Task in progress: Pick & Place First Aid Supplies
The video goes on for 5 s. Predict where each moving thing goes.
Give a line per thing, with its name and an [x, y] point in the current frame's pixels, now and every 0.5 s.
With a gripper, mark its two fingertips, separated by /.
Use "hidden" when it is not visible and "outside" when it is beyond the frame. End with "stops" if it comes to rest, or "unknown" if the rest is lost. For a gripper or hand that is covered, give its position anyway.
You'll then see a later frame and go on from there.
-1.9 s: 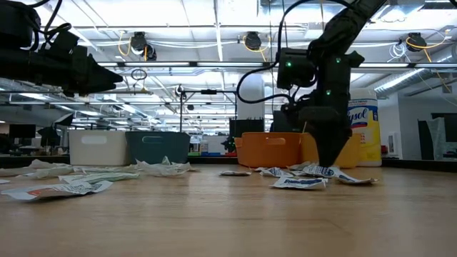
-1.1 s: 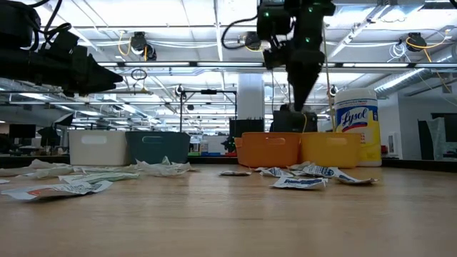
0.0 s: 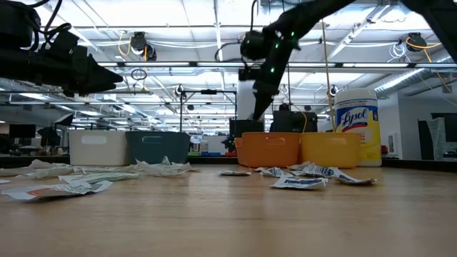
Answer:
small white first aid packet: [301, 166] [301, 166] [301, 166] [301, 166] [301, 166] [301, 166] [301, 166] [301, 166] [300, 166] [305, 136] [298, 115]
robot's right gripper: [256, 117]/[256, 117] [263, 148]/[263, 148] [262, 127]/[263, 125] [260, 98]/[264, 100] [272, 94]/[281, 95] [285, 91]/[295, 93] [294, 123]/[303, 124] [301, 163]/[307, 159] [312, 170]/[312, 169] [318, 130]/[318, 130] [316, 112]/[316, 112]

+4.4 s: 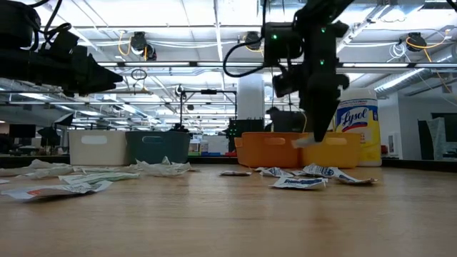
small white first aid packet: [306, 141] [303, 115] [280, 116] [265, 112] hidden hidden hidden hidden hidden hidden hidden
robot's right gripper: [318, 139]/[318, 139] [318, 112]/[318, 112] [290, 115]/[290, 115] [272, 112]/[272, 112] [271, 144]/[271, 144] [267, 151]/[266, 150] [262, 129]/[266, 127] [262, 105]/[274, 108] [255, 98]/[267, 103] [270, 85]/[281, 93] [324, 77]/[335, 86]

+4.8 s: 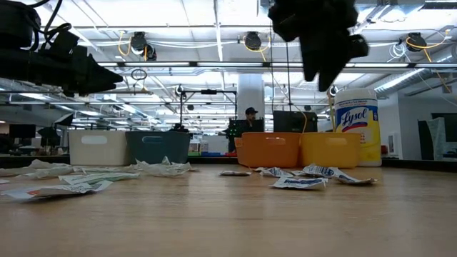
white packet with blue print: [355, 178] [355, 178] [356, 179] [358, 179] [353, 158] [336, 113] [305, 92] [284, 102] [281, 109] hidden hidden
robot's right gripper: [307, 80]/[319, 89] [340, 88]/[350, 96] [352, 152]/[360, 154] [372, 187]/[375, 184] [369, 168]/[368, 168] [354, 118]/[354, 118] [313, 85]/[313, 85] [293, 103]/[293, 103] [283, 117]/[283, 117] [269, 149]/[269, 149] [273, 152]/[269, 149]

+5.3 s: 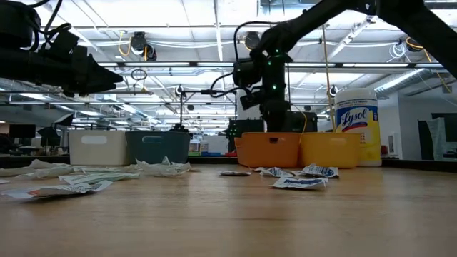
white packet with blue print: [320, 171] [320, 171] [320, 171] [320, 171] [320, 171] [320, 171] [326, 160] [332, 148] [326, 97] [296, 90] [279, 108]
robot's right gripper: [277, 141]/[275, 140] [285, 119]/[288, 119] [276, 108]/[284, 108] [303, 104]/[311, 106] [311, 122]/[318, 123] [313, 160]/[319, 160] [320, 173]/[324, 173] [324, 158]/[325, 158] [319, 107]/[320, 107] [289, 98]/[289, 98] [277, 111]/[277, 111]

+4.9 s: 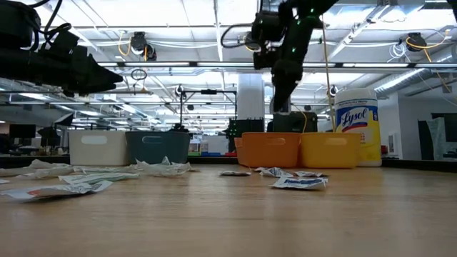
white packet with blue print: [280, 105] [277, 120] hidden hidden hidden hidden hidden hidden hidden hidden hidden
small white first aid packet: [311, 174] [311, 174] [311, 174] [311, 174] [311, 174] [311, 174] [311, 174] [311, 174] [311, 174] [310, 174] [298, 152]
robot's right gripper: [277, 108]/[277, 108] [272, 122]/[272, 122] [266, 148]/[266, 148] [258, 136]/[259, 134] [265, 111]/[278, 113] [273, 106]/[290, 108] [288, 100]/[309, 104] [299, 118]/[319, 121] [304, 162]/[320, 162] [309, 174]/[317, 174] [311, 155]/[311, 155]

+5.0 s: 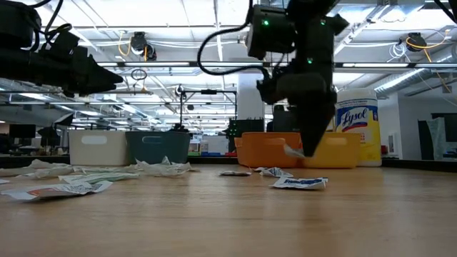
small white first aid packet: [298, 152] [292, 117] [283, 108] [270, 114] [265, 116] hidden hidden hidden hidden hidden hidden
robot's right gripper: [311, 155]/[311, 155] [305, 115]/[305, 115] [294, 111]/[294, 111] [276, 116]/[276, 116] [271, 116]/[271, 116] [265, 133]/[265, 133] [265, 138]/[265, 136] [265, 131]/[269, 128] [279, 114]/[290, 114] [265, 105]/[279, 109] [253, 118]/[267, 122]

